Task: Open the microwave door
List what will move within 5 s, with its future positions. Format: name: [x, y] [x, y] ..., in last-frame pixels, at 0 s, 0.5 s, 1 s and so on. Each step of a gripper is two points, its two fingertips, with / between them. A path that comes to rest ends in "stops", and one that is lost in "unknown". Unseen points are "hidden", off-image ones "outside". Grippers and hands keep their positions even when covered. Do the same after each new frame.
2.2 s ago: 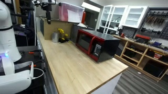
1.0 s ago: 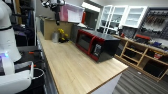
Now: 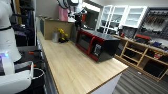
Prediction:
red microwave door: [85, 41] [85, 41] [85, 41] [85, 41] [85, 41] [84, 42] [81, 42] [77, 43] stops
gripper: [82, 31]/[77, 31] [89, 37]/[84, 37] [94, 40]/[88, 40] [93, 42]/[90, 42] [93, 42]/[91, 42] [93, 42]/[91, 42] [85, 42]/[83, 42] [74, 39]/[71, 38] [70, 28]/[65, 27] [74, 25]/[70, 24] [81, 31]/[79, 29]

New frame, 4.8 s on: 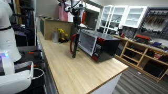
red microwave door: [76, 43] [77, 43] [75, 42] [71, 40] [67, 38] [65, 37] stops
gripper: [79, 29]/[76, 27] [85, 32]/[83, 31] [83, 36]/[82, 34] [78, 35]/[77, 33] [75, 34]/[73, 32] [70, 34]/[67, 32] [71, 33]/[67, 31] [72, 32]/[67, 31] [73, 32]/[67, 31] [73, 29]/[68, 28] [74, 24]/[70, 23]

